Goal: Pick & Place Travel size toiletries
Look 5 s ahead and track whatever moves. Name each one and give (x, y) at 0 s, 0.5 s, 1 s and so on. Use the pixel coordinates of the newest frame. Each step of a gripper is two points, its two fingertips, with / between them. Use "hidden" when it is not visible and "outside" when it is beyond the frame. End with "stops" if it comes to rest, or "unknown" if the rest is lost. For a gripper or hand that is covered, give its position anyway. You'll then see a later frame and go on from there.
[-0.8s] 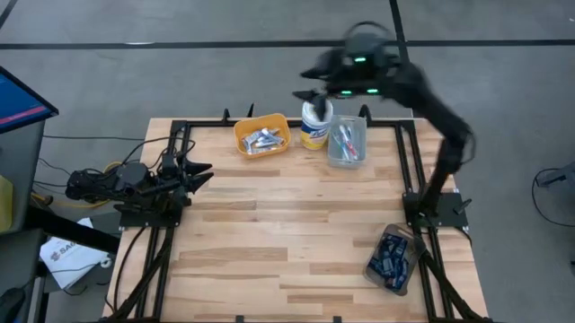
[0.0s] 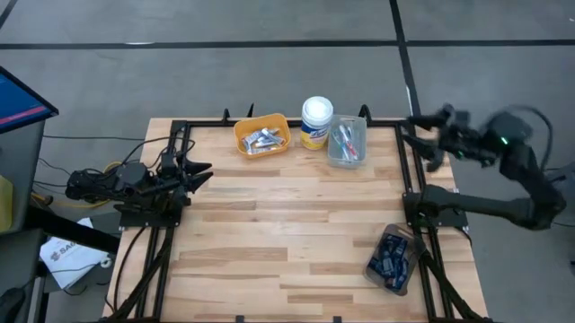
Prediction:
robot's left gripper: (212, 165)/(213, 173) (212, 164)/(213, 171) (213, 169)/(213, 177) (224, 182)/(224, 189) (223, 200)/(220, 209) stops
robot's right gripper: (396, 134)/(400, 118) (399, 160)/(402, 148) (372, 182)/(368, 167) (369, 188)/(365, 172) (363, 195)/(361, 178) stops

